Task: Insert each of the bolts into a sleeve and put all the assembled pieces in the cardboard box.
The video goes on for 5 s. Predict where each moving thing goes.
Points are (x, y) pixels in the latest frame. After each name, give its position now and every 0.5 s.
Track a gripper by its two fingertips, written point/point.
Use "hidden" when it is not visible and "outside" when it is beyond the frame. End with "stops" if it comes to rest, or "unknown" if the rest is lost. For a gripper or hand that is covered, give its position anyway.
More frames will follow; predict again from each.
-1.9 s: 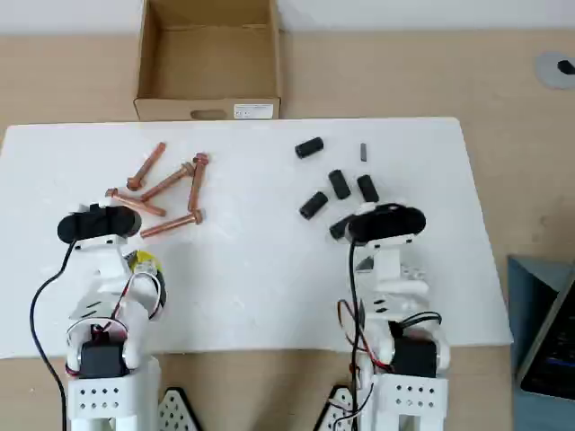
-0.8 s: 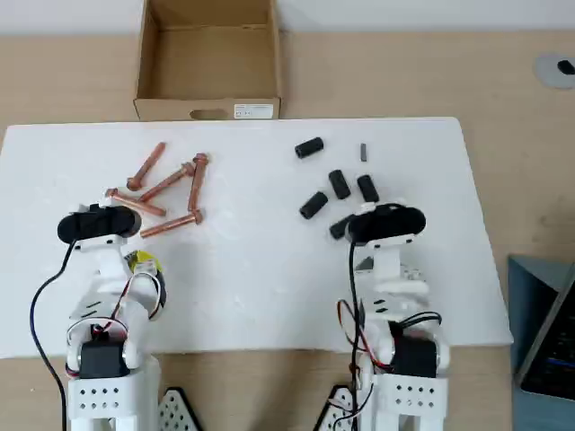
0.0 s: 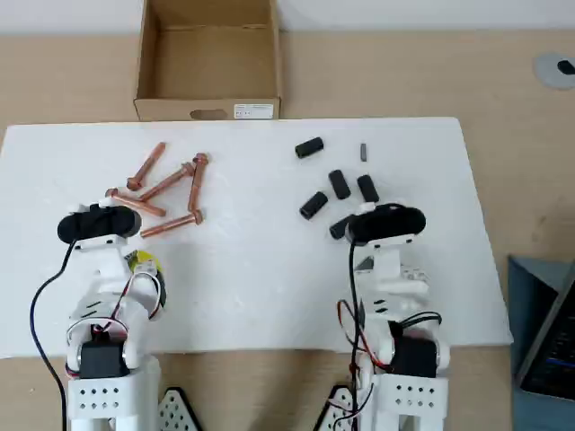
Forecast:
black sleeve: (367, 189) (367, 189) (367, 189) (367, 189) hidden hidden (367, 189) (367, 189) (367, 189) (371, 188) (380, 175)
left gripper: (130, 255)/(137, 252) (130, 255)/(137, 252) (129, 248)/(135, 245) (124, 234)/(130, 233) (113, 224)/(123, 223) (110, 209)/(127, 206) (108, 207)/(130, 203) (107, 206)/(131, 202) (107, 206)/(131, 202) (108, 207)/(132, 203) (112, 203)/(138, 200)
right gripper: (369, 255)/(377, 253) (369, 253)/(377, 251) (370, 247)/(378, 245) (372, 235)/(384, 232) (376, 180)/(396, 174) (363, 171)/(389, 164) (360, 180)/(386, 174) (359, 186)/(384, 180) (360, 189)/(383, 183) (364, 190)/(382, 185) (372, 177)/(388, 172)

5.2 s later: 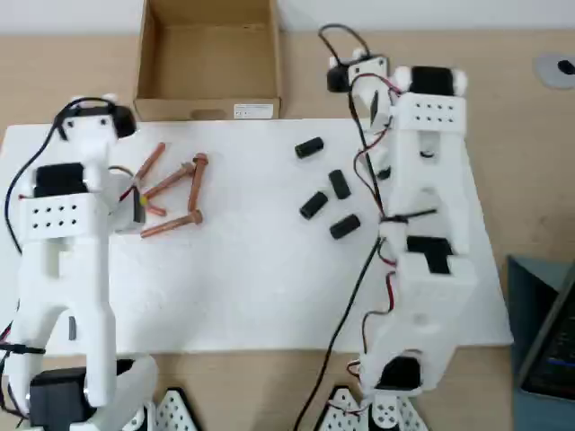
copper bolt: (197, 182) (197, 182) (197, 182) (196, 182) (195, 182) (194, 182) (205, 181) (217, 180) (220, 187) (211, 208) (202, 229)
copper bolt: (172, 224) (172, 224) (172, 224) (172, 224) (172, 224) (172, 224) (176, 232) (181, 239) (183, 243) stops
copper bolt: (167, 182) (167, 182) hidden hidden hidden hidden hidden hidden hidden hidden (159, 173)
left gripper: (114, 199)/(141, 197) (145, 188)/(175, 176) (178, 179)/(206, 171) (185, 178)/(209, 172) (186, 177)/(205, 174) (187, 177)/(201, 176) (199, 172)/(213, 172) (212, 168)/(225, 168) (214, 173)/(227, 173) (201, 193)/(213, 192) (188, 213)/(200, 211)
right gripper: (376, 168)/(393, 163) (389, 172)/(407, 166) (404, 201)/(422, 196) (407, 208)/(425, 203) (407, 208)/(425, 203) (407, 208)/(425, 203) (413, 206)/(431, 200) (418, 203)/(437, 197) (406, 211)/(425, 205) (368, 235)/(386, 228) (330, 260)/(347, 250)

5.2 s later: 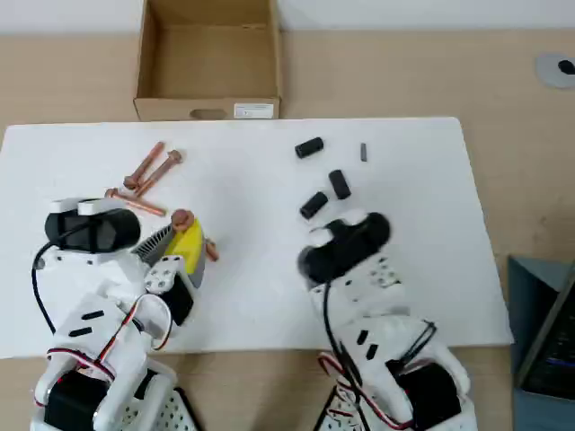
copper bolt: (199, 237) (216, 237) (234, 236) (236, 238) (238, 239) (242, 241) (261, 260) (277, 274) (284, 279) (294, 272) hidden
left gripper: (182, 221)/(195, 219) (198, 220)/(211, 218) (213, 220)/(227, 217) (215, 221)/(229, 218) (217, 222)/(231, 219) (221, 224)/(235, 221) (238, 242)/(253, 241) (239, 248)/(266, 251) (219, 236)/(248, 239) (164, 223)/(179, 223) (140, 233)/(147, 232)
right gripper: (314, 269)/(332, 260) (292, 274)/(307, 262) (270, 278)/(283, 264) (270, 278)/(283, 264) (270, 278)/(284, 263) (270, 277)/(284, 263) (269, 278)/(282, 264) (270, 278)/(283, 263) (270, 277)/(284, 263) (279, 270)/(293, 257) (277, 236)/(292, 224)

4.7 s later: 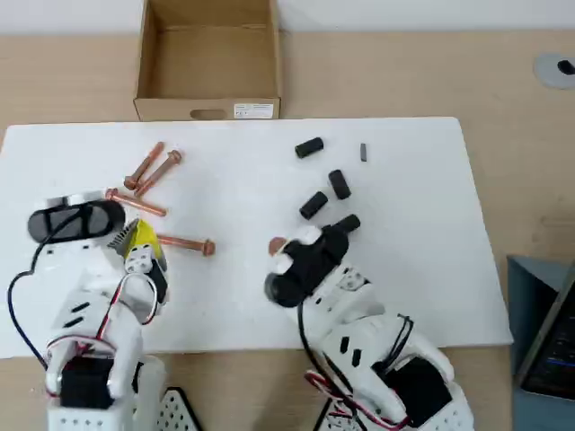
copper bolt: (300, 268) hidden hidden hidden hidden hidden hidden (265, 84) stops
left gripper: (136, 221)/(143, 220) (142, 242)/(149, 240) (147, 259)/(155, 257) stops
right gripper: (285, 266)/(299, 252) (271, 216)/(287, 204) (257, 166)/(273, 155) (241, 110)/(257, 100) (233, 86)/(249, 77) (234, 82)/(250, 72) (245, 78)/(269, 66) (255, 79)/(280, 65) (281, 93)/(305, 80) (307, 118)/(331, 107) (323, 151)/(348, 142)

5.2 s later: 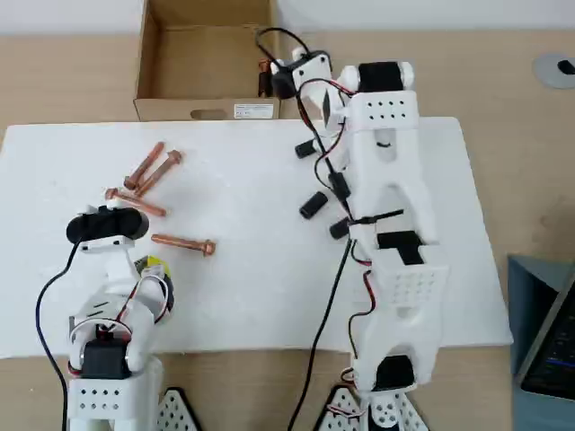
black sleeve: (340, 184) (340, 184) (340, 184) (341, 184) (346, 172) (351, 154) hidden hidden hidden hidden hidden
left gripper: (144, 259)/(151, 257) (144, 259)/(151, 257) (144, 259)/(151, 257) (144, 259)/(151, 257) (144, 259)/(151, 257) (143, 257)/(150, 255) (136, 245)/(144, 242) (135, 228)/(144, 229) (153, 224)/(161, 234) (173, 217)/(180, 236) (186, 222)/(190, 244)
right gripper: (327, 165)/(352, 157) (328, 177)/(353, 169) (329, 187)/(353, 180) (332, 187)/(351, 181) (338, 174)/(354, 168) (363, 164)/(381, 158) (410, 191)/(428, 185) (440, 224)/(458, 220) (446, 232)/(465, 230) stops

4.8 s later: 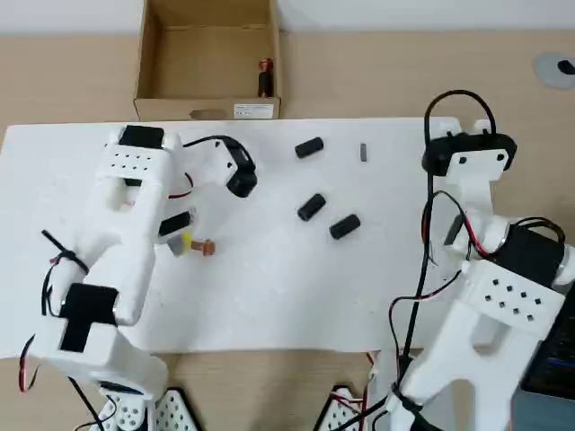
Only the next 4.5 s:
copper bolt: (183, 243) (183, 243) (186, 240) (200, 238) (214, 236) (203, 232) (186, 228) (169, 224) (169, 227) (184, 230)
black sleeve: hidden hidden hidden hidden hidden hidden hidden hidden (296, 239) (260, 262)
left gripper: (182, 221)/(187, 242) (190, 224)/(194, 245) (197, 233)/(199, 245) (210, 228)/(214, 238) (223, 223)/(230, 231) (208, 220)/(218, 225) (186, 217)/(198, 218) (164, 215)/(178, 212) (162, 219)/(175, 215) (175, 220)/(190, 217)
right gripper: (445, 232)/(464, 230) (442, 235)/(461, 233) (442, 235)/(461, 233) (446, 230)/(465, 228) (450, 224)/(469, 222) (423, 226)/(442, 223) (389, 230)/(408, 226) (354, 233)/(374, 228) (289, 246)/(306, 235) (254, 270)/(269, 257)

